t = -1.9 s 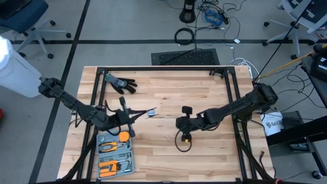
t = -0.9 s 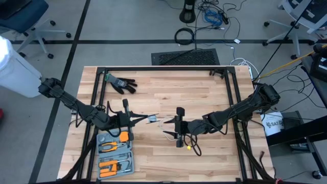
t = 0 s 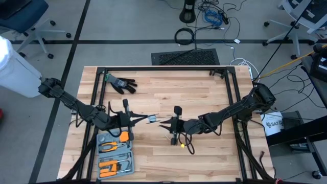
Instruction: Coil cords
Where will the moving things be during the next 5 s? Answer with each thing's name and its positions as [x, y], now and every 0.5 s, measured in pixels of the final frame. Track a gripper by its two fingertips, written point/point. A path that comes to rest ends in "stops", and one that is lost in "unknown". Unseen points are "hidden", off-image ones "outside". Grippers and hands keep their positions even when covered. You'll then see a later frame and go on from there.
black spool wound with cord: [152, 119] [152, 119] [151, 113] [149, 105] [149, 105] [151, 107] [151, 110] [148, 114] [146, 117] stops
robot's left gripper: [148, 116]/[148, 116] [147, 116]/[147, 116] [145, 111]/[145, 111] [143, 103]/[143, 103] [144, 103]/[144, 103] [146, 106]/[146, 106] [147, 109]/[147, 109] [142, 112]/[142, 112] [142, 116]/[142, 116] stops
robot's right gripper: [160, 125]/[160, 124] [164, 122]/[165, 122] [162, 129]/[162, 129] [162, 132]/[162, 132] [161, 140]/[161, 140] [158, 140]/[158, 140] [164, 134]/[164, 134] [174, 132]/[174, 130] [181, 134]/[181, 130] [174, 135]/[174, 128] [160, 137]/[160, 130]

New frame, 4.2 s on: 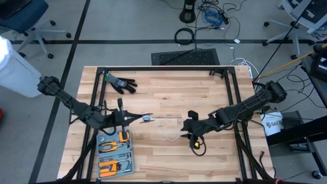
black spool wound with cord: [147, 118] [147, 118] [148, 118] [148, 118] [148, 117] [150, 113] [153, 108] [154, 104] [153, 101] [151, 101] [152, 112]
robot's left gripper: [142, 116]/[142, 116] [143, 116]/[143, 116] [143, 116]/[143, 116] [143, 116]/[143, 116] [143, 116]/[143, 116] [143, 114]/[143, 114] [147, 107]/[147, 107] [149, 102]/[149, 102] [148, 100]/[148, 100] [145, 100]/[146, 100] [147, 110]/[147, 110]
robot's right gripper: [181, 136]/[181, 131] [166, 138]/[166, 130] [159, 135]/[159, 128] [157, 132]/[157, 128] [159, 129]/[159, 129] [162, 131]/[162, 131] [162, 136]/[162, 136] [159, 139]/[159, 139] [156, 141]/[156, 141] [158, 137]/[158, 137] [162, 132]/[162, 132]

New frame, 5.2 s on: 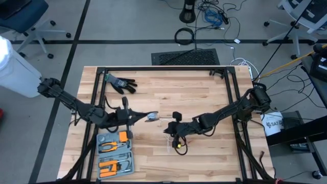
black spool wound with cord: [152, 117] [152, 121] [152, 122] [152, 122] [152, 123] [153, 121] [155, 118] [157, 115] [159, 113] [157, 116] [153, 123]
robot's left gripper: [147, 115]/[147, 115] [147, 119]/[147, 119] [147, 120]/[147, 120] [147, 120]/[147, 120] [147, 120]/[147, 120] [147, 120]/[147, 120] [149, 118]/[149, 118] [151, 112]/[151, 112] [154, 111]/[154, 111] [152, 114]/[152, 114] [148, 124]/[148, 124]
robot's right gripper: [164, 132]/[164, 131] [172, 131]/[173, 129] [173, 136]/[172, 134] [163, 138]/[163, 130] [159, 136]/[159, 131] [164, 131]/[164, 131] [166, 129]/[166, 129] [164, 128]/[164, 128] [159, 131]/[159, 131] [163, 129]/[163, 129] [168, 130]/[168, 129]

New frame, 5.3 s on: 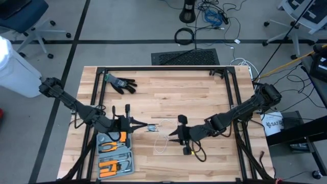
black spool wound with cord: [152, 128] [152, 126] [152, 126] [152, 127] [152, 125] [153, 120] [154, 118] [155, 127] stops
robot's left gripper: [147, 124]/[147, 124] [148, 123]/[148, 123] [148, 123]/[148, 123] [148, 123]/[148, 123] [148, 118]/[148, 118] [147, 109]/[147, 109] [149, 116]/[149, 116] [150, 125]/[150, 125] stops
robot's right gripper: [169, 140]/[169, 135] [164, 138]/[165, 129] [162, 138]/[162, 131] [161, 131]/[161, 131] [164, 132]/[164, 132] [163, 133]/[163, 133] [164, 130]/[164, 130] [169, 127]/[169, 127] [175, 130]/[175, 126] [165, 135]/[165, 127] [163, 134]/[163, 128]

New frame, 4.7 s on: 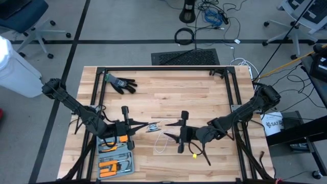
black spool wound with cord: [153, 127] [154, 127] [155, 128] [155, 126] [155, 117] [154, 119] [153, 123] [152, 130] stops
robot's left gripper: [148, 124]/[148, 124] [149, 124]/[149, 124] [150, 125]/[150, 125] [150, 123]/[150, 123] [150, 115]/[150, 115] [149, 115]/[149, 115] [147, 122]/[147, 122] [147, 124]/[147, 124] [148, 129]/[148, 129] stops
robot's right gripper: [164, 133]/[165, 126] [162, 132]/[162, 128] [166, 129]/[166, 129] [168, 131]/[168, 131] [160, 136]/[160, 136] [158, 134]/[158, 134] [165, 130]/[165, 130] [175, 135]/[175, 133] [180, 142]/[179, 136] [165, 138]/[165, 132] [165, 138]/[165, 137]

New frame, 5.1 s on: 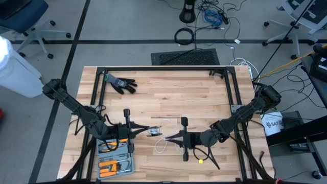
black spool wound with cord: [154, 131] [154, 131] [154, 131] [154, 129] [153, 121] [152, 118] [150, 127] [149, 131] stops
robot's left gripper: [150, 128]/[150, 128] [150, 128]/[150, 128] [150, 128]/[150, 128] [150, 129]/[150, 129] [148, 115]/[148, 115] [147, 114]/[147, 114] [145, 127]/[145, 127] [145, 128]/[145, 128] stops
robot's right gripper: [166, 139]/[166, 138] [166, 141]/[166, 137] [166, 138]/[166, 138] [175, 138]/[175, 138] [169, 145]/[169, 145] [160, 143]/[160, 143] [166, 138]/[166, 137] [176, 136]/[175, 132] [175, 136]/[175, 132] [170, 144]/[169, 139] [158, 141]/[158, 136]

